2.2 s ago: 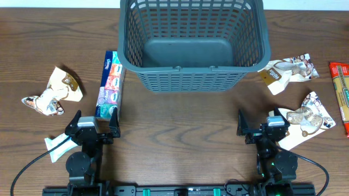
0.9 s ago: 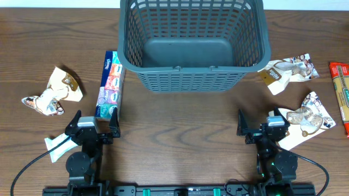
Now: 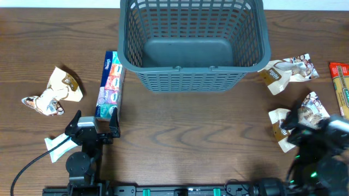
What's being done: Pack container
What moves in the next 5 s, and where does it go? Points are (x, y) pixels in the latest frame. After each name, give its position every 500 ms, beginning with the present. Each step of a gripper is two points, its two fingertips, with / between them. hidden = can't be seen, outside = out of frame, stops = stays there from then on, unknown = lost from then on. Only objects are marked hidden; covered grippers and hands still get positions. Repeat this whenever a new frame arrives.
robot's right gripper: (306, 100)/(345, 115) (326, 97)/outside (348, 83)/outside (346, 97)/outside (343, 90)/outside (327, 82)/(339, 109) (313, 98)/(323, 123) (301, 103)/(314, 126) (296, 102)/(310, 125) (290, 109)/(303, 131) (292, 116)/(297, 124)

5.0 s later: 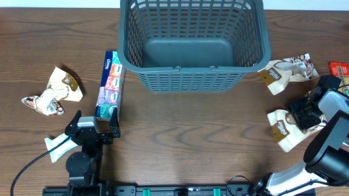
cream and brown snack pouch: (299, 123) (300, 122) (311, 109) (321, 86) (310, 28) (235, 18) (216, 33) (209, 43) (202, 54) stops
robot's right gripper: (292, 116)/(297, 124) (295, 120)/(295, 121) (310, 111)/(311, 112) (336, 77)/(337, 78) outside (231, 7)/(231, 8) (213, 31)/(214, 31) (210, 50)/(211, 50) (202, 53)/(218, 54) (204, 34)/(222, 34) outside/(312, 14)

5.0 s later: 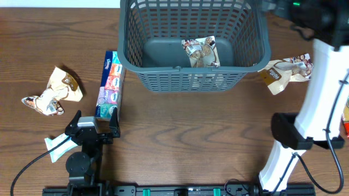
cream and brown snack pouch: (287, 72) (287, 72) (287, 72) (287, 72) (287, 72) (287, 72) (287, 72) (286, 76) (287, 76) (322, 18) (256, 13)
robot's right gripper: outside/(312, 14) (319, 13)/(337, 43) (307, 47)/(319, 72) (294, 53)/(304, 76) (283, 64)/(293, 86) (285, 66)/(295, 88) (281, 67)/(291, 88) (283, 76)/(285, 82) (284, 78)/(285, 80) (342, 11)/(343, 13) outside

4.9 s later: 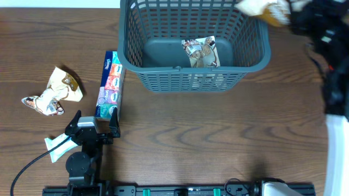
cream and brown snack pouch: (271, 9) (216, 23) (203, 39) (213, 52) (216, 54) stops
robot's right gripper: outside (210, 18)/(211, 19) (206, 48)/(208, 48) (203, 48)/(213, 50) (199, 23)/(220, 27) outside outside outside outside (337, 57)/outside (343, 76)/outside

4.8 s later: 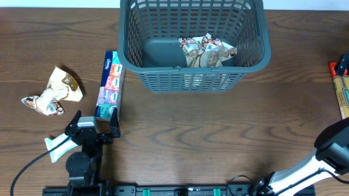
red and yellow spaghetti packet: (345, 98) (345, 98) (345, 98) (345, 98) (345, 97) (348, 93) (336, 76) (297, 52) (258, 28) (220, 4) (203, 23)
robot's right gripper: (341, 69)/outside outside outside (337, 109)/outside (337, 108)/outside outside (332, 85)/(333, 85) (326, 30)/(327, 30) outside outside (202, 33)/(203, 33)

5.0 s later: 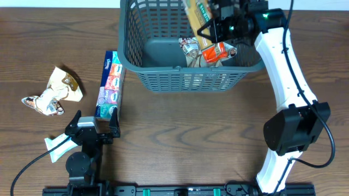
cream and brown snack pouch: (216, 54) (216, 54) (220, 57) (223, 58) stops
red and yellow spaghetti packet: (203, 23) (200, 29) (201, 55) (198, 66) stops
grey plastic basket: (194, 39) (194, 39) (197, 44) stops
robot's right gripper: (202, 33)/(203, 33) (209, 44)/(209, 44) (214, 72)/(216, 70) (207, 72)/(224, 55) (217, 52)/(238, 38) outside outside outside outside outside outside

